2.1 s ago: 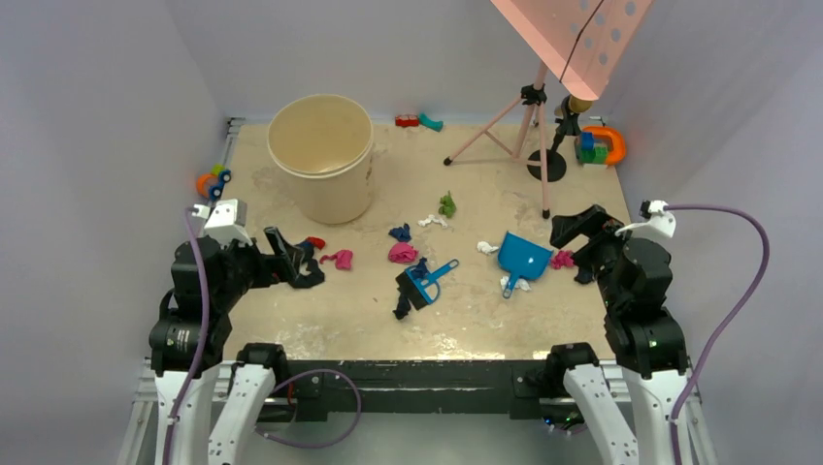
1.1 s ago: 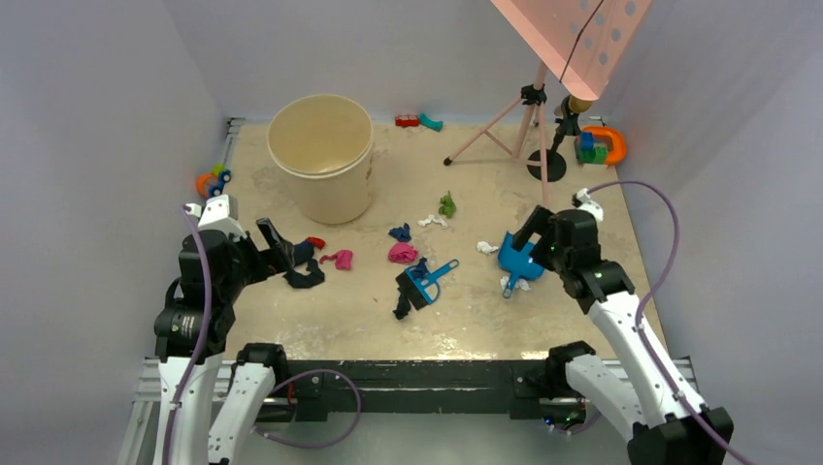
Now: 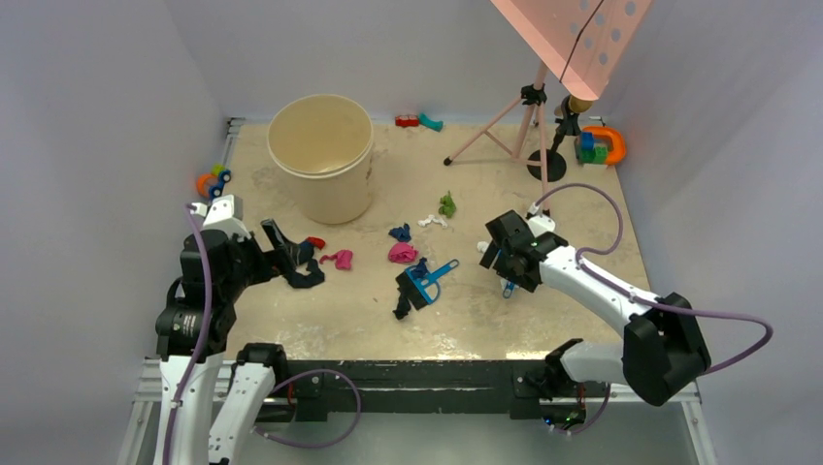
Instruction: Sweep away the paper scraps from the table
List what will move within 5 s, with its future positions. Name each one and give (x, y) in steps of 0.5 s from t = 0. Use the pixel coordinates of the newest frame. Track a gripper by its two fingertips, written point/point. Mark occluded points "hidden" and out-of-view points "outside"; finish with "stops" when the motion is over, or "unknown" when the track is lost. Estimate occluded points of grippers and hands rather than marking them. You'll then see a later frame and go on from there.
blue hand brush: (424, 281) (424, 281) (424, 281) (426, 283) (434, 279) (451, 251) (463, 246) stops
small dark blue paper scrap: (420, 270) (420, 270) (420, 270) (421, 271) (428, 268) (447, 244) (463, 243) stops
small white paper scrap: (487, 247) hidden hidden hidden hidden hidden (488, 266) stops
robot's left gripper: (257, 255)/(296, 245) (260, 256)/(299, 247) (261, 256)/(300, 247) (262, 257)/(300, 248) (261, 257)/(300, 248) (292, 251)/(325, 247) (330, 255)/(356, 250) (307, 244)/(340, 242) (292, 246)/(328, 244) stops
robot's right gripper: (490, 265)/(519, 280) (469, 262)/(502, 269) (438, 258)/(469, 260) (441, 261)/(454, 270) (450, 264)/(455, 269) (466, 226)/(472, 231) (472, 208)/(488, 218) (479, 227)/(497, 244) (482, 232)/(494, 248) (487, 230)/(491, 237) (491, 235)/(491, 235)

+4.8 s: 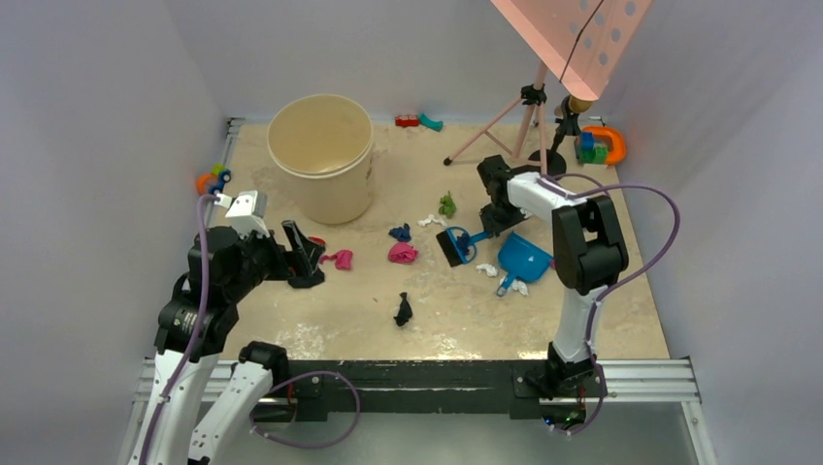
blue hand brush: (462, 244) (458, 236) (443, 227) (428, 209) (431, 224) (428, 215) (431, 212) (406, 218) (404, 244) (408, 240) (411, 237)
small dark blue paper scrap: (463, 241) (462, 233) (424, 285) (415, 297) stops
robot's left gripper: (286, 247)/(323, 246) (287, 248)/(323, 247) (324, 248)/(352, 244) (370, 235)/(397, 237) (387, 213)/(415, 219) (407, 210)/(430, 216) (427, 209)/(428, 209) (398, 216)/(399, 217) (398, 241)/(398, 241) (402, 237)/(402, 237) (405, 235)/(405, 236)
robot's right gripper: (491, 235)/(491, 235) (484, 211)/(485, 212) (457, 207)/(458, 207) (439, 179)/(439, 179) (453, 197)/(453, 197) (462, 202)/(462, 202) (462, 195)/(464, 209) (463, 213)/(491, 214) (444, 230)/(458, 213) (440, 240)/(444, 227) (441, 240)/(442, 230)

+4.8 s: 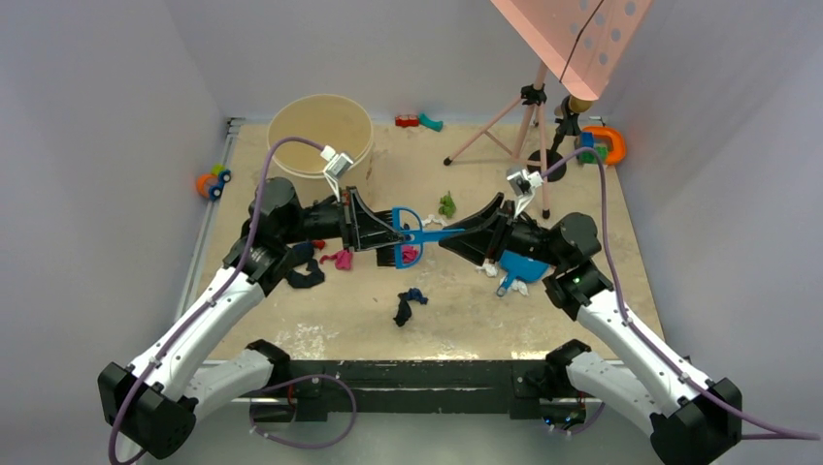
blue hand brush: (410, 238) (412, 237) (420, 223) (511, 215) hidden (593, 238) (593, 236) (590, 235) hidden (574, 262) (531, 239)
blue dustpan: (522, 261) (522, 261) (522, 261) (522, 261) (524, 262) (527, 263) (533, 265) (534, 248) (508, 244) (474, 253) (451, 256)
crumpled magenta paper scrap: hidden hidden hidden hidden (563, 259) (563, 259) (572, 265) (574, 268) (574, 270) (572, 269) (528, 256)
crumpled white paper scrap: (516, 285) (516, 285) (516, 285) (516, 285) (516, 285) (516, 287) (514, 286) (511, 271) (488, 268) (455, 276) (433, 281)
robot's left gripper: (403, 235)/(404, 235) (405, 235)/(405, 235) (403, 230)/(408, 237) (384, 237)/(411, 240) (466, 264)/(493, 280) (498, 267)/(518, 283) (508, 275)/(515, 281) (506, 269)/(512, 274) (488, 236)/(494, 241) (438, 270)/(444, 274) (417, 273)/(424, 277)
robot's right gripper: (440, 240)/(442, 230) (440, 237)/(441, 230) (443, 230)/(443, 230) (527, 212)/(528, 212) (572, 245)/(573, 246) (596, 248)/(597, 248) (599, 247)/(599, 247) (596, 245)/(596, 246) (570, 240)/(571, 240) (594, 239)/(594, 239) (523, 238)/(524, 238)

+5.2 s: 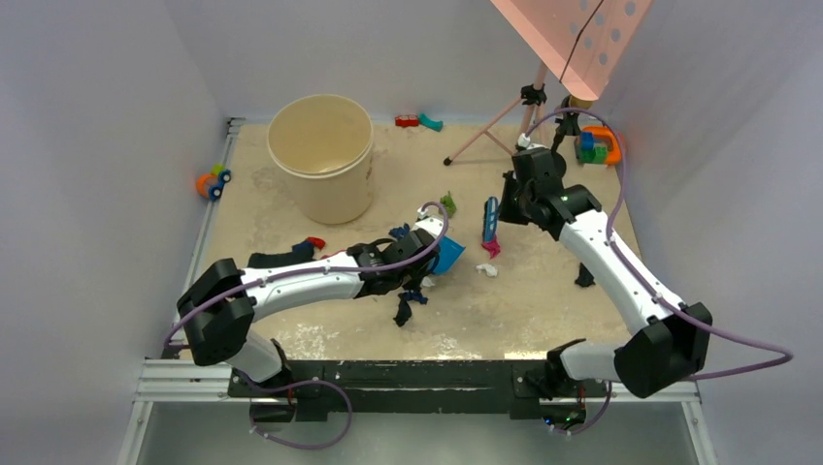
blue hand brush: (494, 218) (515, 221) (517, 226) (516, 225) (518, 221) (517, 221) (503, 219) (497, 223) (484, 225) (448, 225) (353, 241)
blue dustpan: (440, 256) (441, 261) (444, 267) (445, 265) (445, 263) (431, 238) (378, 267) (365, 276) (365, 274) (351, 266) (278, 227)
robot's left gripper: (413, 270)/(419, 274) (416, 270)/(426, 276) (418, 276)/(428, 282) (421, 272)/(428, 276) (423, 274)/(427, 276) (409, 253)/(414, 255) (349, 298)/(354, 299) (347, 302)/(360, 303) (351, 298)/(359, 298) (345, 291)/(353, 291) (279, 259)/(288, 259)
robot's right gripper: (502, 213)/(502, 213) (519, 215)/(520, 215) (524, 220)/(524, 221) (522, 220)/(522, 220) (525, 217)/(526, 217) (524, 217)/(525, 217) (509, 215)/(509, 215) (505, 216)/(506, 216) (500, 220)/(501, 220) (459, 216)/(460, 216) (368, 237)/(368, 237)

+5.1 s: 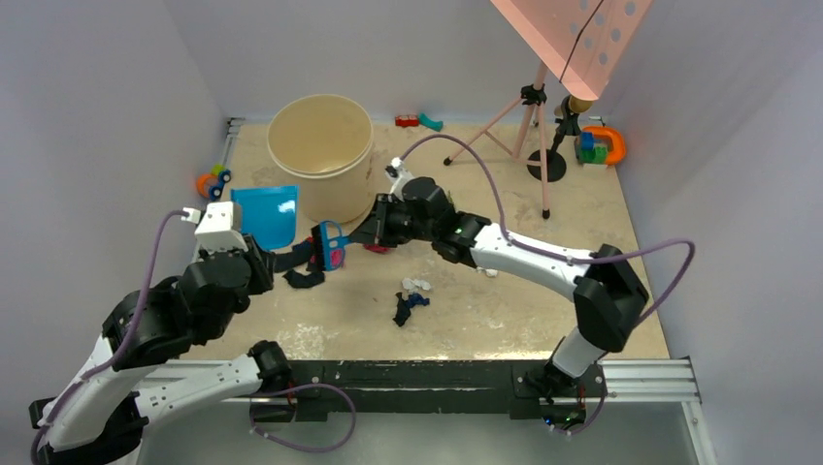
blue hand brush: (334, 244) (278, 269) (309, 271) (359, 243) (367, 236) (424, 235) (404, 231) (414, 247) (404, 269) (419, 285) hidden
blue dustpan: (264, 220) (232, 211) (227, 209) (240, 210) (246, 211) (252, 211) (270, 211) (291, 211) (296, 211) (296, 211) (316, 233)
long black paper scrap: (280, 258) (280, 258) (296, 255) (327, 250) (358, 247) (408, 243) (418, 242) (431, 237) (441, 236) stops
curved black paper scrap: (305, 276) (305, 276) (324, 274) (365, 267) (377, 267) (397, 266) (404, 266) (426, 264) (440, 263) stops
small black paper scrap: (404, 310) (404, 310) (404, 310) (404, 310) (404, 310) (404, 310) (404, 310) (404, 310) (404, 310) (420, 287) (432, 267)
red paper scrap: (315, 243) hidden (322, 239) (341, 230) hidden hidden hidden hidden (437, 216) hidden hidden
twisted pink paper scrap: (333, 257) hidden hidden (374, 247) (400, 249) (448, 256) (451, 255) (453, 254) hidden hidden hidden
round pink paper scrap: (377, 241) (377, 241) (377, 241) hidden hidden hidden (450, 231) hidden hidden hidden hidden
small dark blue paper scrap: (418, 301) (418, 301) (418, 301) (418, 301) (418, 301) (418, 301) (418, 301) (418, 301) (418, 301) (433, 288) (447, 277)
green paper scrap: (446, 204) (446, 204) (446, 204) (446, 204) hidden hidden hidden (465, 195) (464, 195) (464, 195) hidden
crumpled white paper scrap: (415, 284) (415, 284) (415, 284) (415, 284) (415, 284) (415, 284) (418, 285) (431, 289) (450, 293) stops
robot's left gripper: (264, 253)/(274, 253) (227, 238)/(238, 238) (229, 240)/(240, 240) (240, 241)/(250, 241) (244, 242)/(255, 242) (250, 242)/(260, 243) (263, 241)/(273, 242) (279, 241)/(289, 243) (282, 241)/(291, 243) (281, 240)/(291, 243) (306, 251)/(315, 254)
robot's right gripper: (351, 238)/(352, 238) (276, 257)/(277, 257) (340, 265)/(341, 265) (371, 238)/(372, 238) (365, 238)/(365, 239) (433, 232)/(434, 232) (399, 231)/(399, 231) (438, 235)/(439, 235) (415, 258)/(416, 257) (422, 288)/(423, 288) (462, 221)/(463, 221)

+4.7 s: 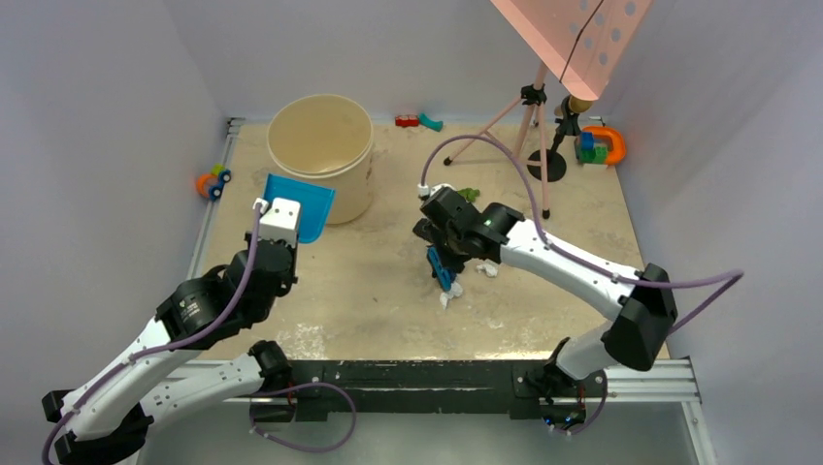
blue hand brush: (441, 266) hidden hidden (459, 177) (453, 190) (444, 210) (440, 211) (487, 186) (513, 184) (506, 193) (496, 200)
blue dustpan: (296, 211) (334, 252) (372, 294) (392, 300) (405, 290) (415, 275) (419, 263) (416, 251) (398, 220) (369, 177) (343, 143)
long black paper scrap: (441, 236) (442, 236) (442, 236) (443, 239) (444, 242) (441, 249) (436, 256) (436, 254) (421, 223) (392, 172) (364, 128)
curved black paper scrap: (440, 263) (440, 262) (441, 261) (441, 261) (443, 262) (447, 265) (447, 266) (444, 270) (448, 278) stops
red paper scrap: hidden hidden (437, 215) (431, 219) (425, 226) hidden hidden hidden hidden hidden hidden
round pink paper scrap: hidden hidden (464, 222) (463, 223) (462, 226) (462, 237) (464, 247) stops
navy paper scrap: hidden hidden (450, 213) (442, 220) (433, 229) hidden hidden hidden hidden hidden (342, 123)
green paper scrap: (464, 195) hidden hidden (441, 206) (438, 209) hidden hidden hidden hidden hidden (331, 126)
thin white paper scrap: hidden hidden (462, 207) (452, 211) (442, 218) hidden hidden (438, 212) stops
robot's left gripper: (283, 241)/(292, 243) (343, 273)/(350, 276) (358, 312)/(365, 316) (367, 318)/(374, 322) (378, 302)/(384, 305) (393, 286)/(399, 290) (396, 278)/(402, 282) (393, 264)/(400, 268) (374, 240)/(381, 243) (344, 178)/(353, 180) (338, 168)/(344, 165)
robot's right gripper: (444, 259)/(444, 259) (485, 201)/(485, 201) (483, 177)/(484, 176) (451, 192)/(451, 191) (458, 188)/(459, 188) (429, 227)/(430, 227) (438, 213)/(439, 213) (499, 177)/(499, 176) (519, 187)/(520, 187) (512, 192)/(512, 192) (504, 199)/(504, 199)

